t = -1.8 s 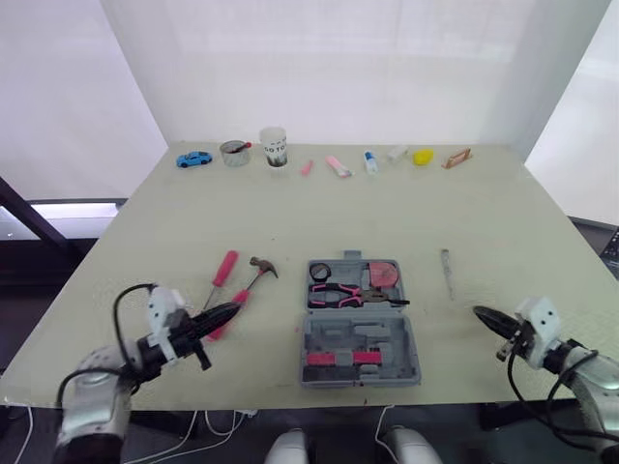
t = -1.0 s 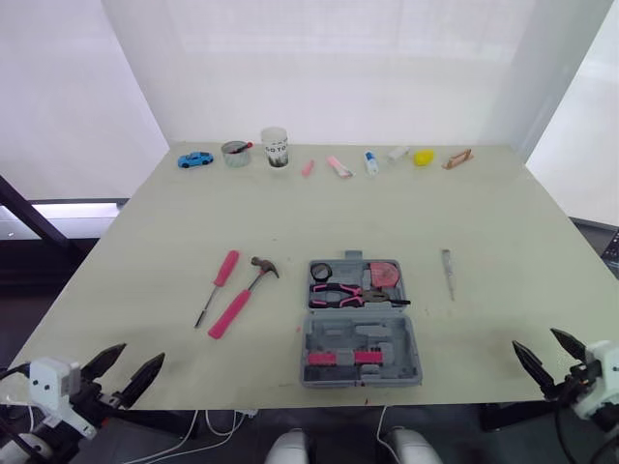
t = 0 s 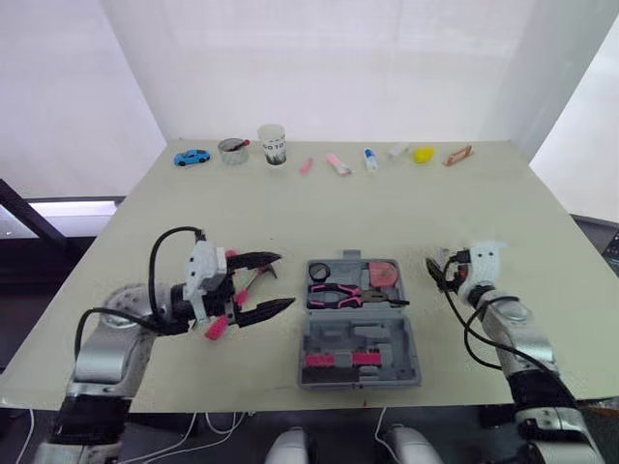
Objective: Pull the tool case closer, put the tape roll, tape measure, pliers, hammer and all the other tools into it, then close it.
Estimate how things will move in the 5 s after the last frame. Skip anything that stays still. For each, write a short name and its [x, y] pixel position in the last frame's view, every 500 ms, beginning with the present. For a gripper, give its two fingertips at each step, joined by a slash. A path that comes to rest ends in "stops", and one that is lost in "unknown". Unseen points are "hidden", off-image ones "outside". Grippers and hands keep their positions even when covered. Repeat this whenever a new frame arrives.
clear voltage tester pen: [449, 274] [443, 269] [437, 265] [431, 261] [386, 292] [340, 323] stops
left gripper: [282, 256]/[296, 299] [289, 255]/[300, 300] [295, 254]/[304, 301] [302, 252]/[308, 303] [275, 274]/[277, 327] [248, 296]/[247, 352] [247, 295]/[246, 350] [246, 295]/[245, 349] [246, 294]/[245, 347] stops
right gripper: [427, 258]/[458, 254] [427, 261]/[450, 256] [427, 263]/[441, 259] [427, 266]/[432, 261] [388, 296]/[391, 290] [348, 326]/[349, 319] stops

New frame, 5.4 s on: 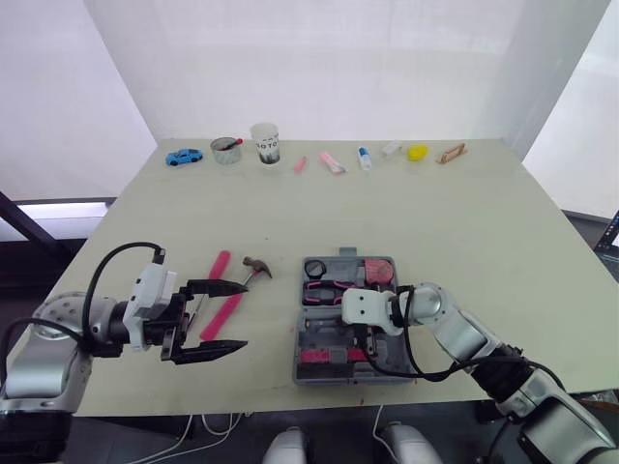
clear voltage tester pen: [339, 323] [339, 323] [339, 323] [340, 322] [343, 322] [345, 322] [345, 322] [345, 322] [347, 322] stops
pink-handled hammer: [235, 299] [235, 299] [235, 299] [237, 298] [240, 296] [242, 295] [242, 295] [242, 295] [244, 293] [246, 292] [249, 290]
left gripper: [249, 289]/[249, 342] [250, 287]/[250, 340] [251, 288]/[251, 340] [211, 301]/[226, 338] [160, 317]/[194, 335] [128, 334]/[167, 343] [163, 322]/[198, 335] [216, 278]/[251, 291] [229, 274]/[258, 283] [242, 269]/[264, 276] [255, 265]/[270, 268]
right gripper: [346, 326]/[346, 320] [346, 326]/[346, 320] [342, 323]/[343, 318] [396, 320]/[397, 316] [463, 317]/[465, 314] [524, 337]/[549, 326] [510, 326]/[544, 308] [432, 307]/[449, 270] [422, 307]/[437, 267] [411, 307]/[426, 265] [400, 307]/[414, 262]

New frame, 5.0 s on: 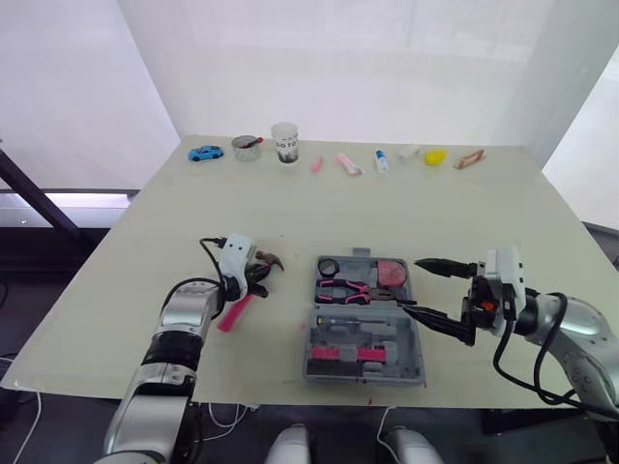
pink-handled hammer: [249, 290] [277, 291] [305, 292] [334, 293] [358, 310] [360, 328] [363, 333] stops
left gripper: [255, 265]/[270, 268] [293, 273]/[303, 277] [330, 282]/[337, 286] [368, 290]/[370, 296] [394, 315]/[395, 321] [396, 335]/[396, 341] [397, 341]/[395, 347] [403, 339]/[401, 347] [406, 334]/[403, 351] [406, 334]/[404, 349] [398, 337]/[396, 342]
right gripper: [400, 307]/[414, 262] [416, 316]/[428, 269] [432, 324]/[442, 276] [448, 333]/[456, 283] [460, 339]/[466, 289] [466, 342]/[471, 293] [471, 347]/[476, 299] stops

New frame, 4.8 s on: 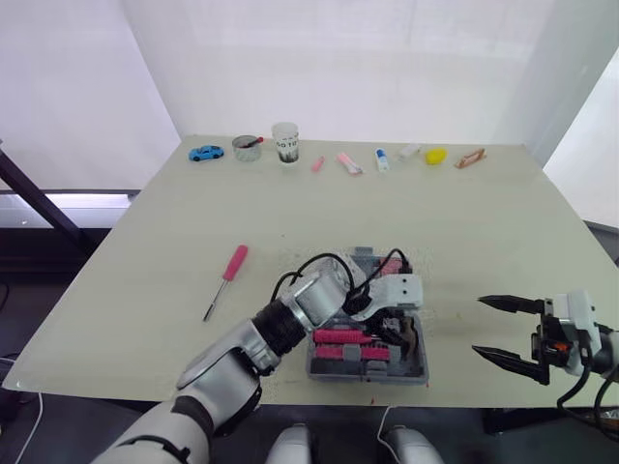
left gripper: [404, 339]/[402, 344] [388, 334]/[387, 339] [372, 329]/[371, 333] [362, 329]/[361, 333] [344, 318]/[344, 322] [270, 295]/[282, 305] [176, 317]/[208, 328] [166, 308]/[203, 314] [191, 288]/[222, 293] [214, 282]/[234, 285] [236, 276]/[245, 277]
right gripper: [471, 346]/[477, 299] [470, 345]/[475, 298] [469, 345]/[474, 298] [468, 345]/[473, 298] [464, 334]/[474, 291] [471, 317]/[492, 286] [494, 330]/[523, 306] [494, 328]/[521, 301] [477, 325]/[499, 290] [460, 329]/[476, 287] [443, 334]/[452, 284]

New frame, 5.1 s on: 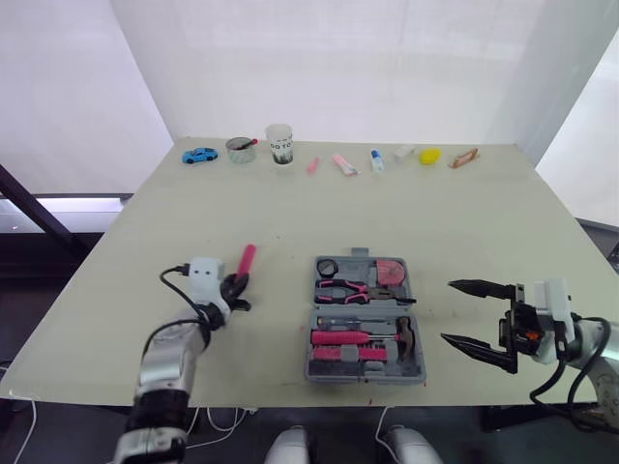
pink-handled screwdriver: [238, 283] [257, 318] [255, 333] [254, 335] [255, 335] [257, 334] [258, 334] [259, 333] [261, 330] [263, 318] [262, 308]
left gripper: [241, 275]/[248, 276] [256, 307]/[267, 307] [244, 319]/[271, 320] [248, 298]/[280, 313] [266, 276]/[278, 311] [278, 299]/[246, 332] [274, 303]/[229, 308] [271, 307]/[244, 310] [268, 310]/[256, 310] [266, 302]/[255, 305] [262, 296]/[255, 303]

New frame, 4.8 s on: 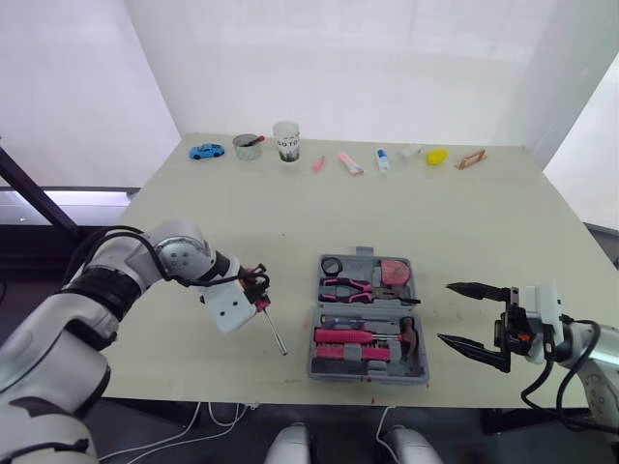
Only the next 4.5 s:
pink-handled screwdriver: [265, 310] [258, 304] [252, 299] [252, 301] [260, 306] [272, 310] stops
left gripper: [265, 297]/[254, 303] [257, 296]/[257, 303] [251, 296]/[259, 303] [250, 300]/[259, 304] [246, 305]/[265, 307] [246, 309]/[278, 312] [256, 310]/[285, 313] [263, 306]/[283, 309] [269, 304]/[281, 306] [268, 304]/[277, 307]

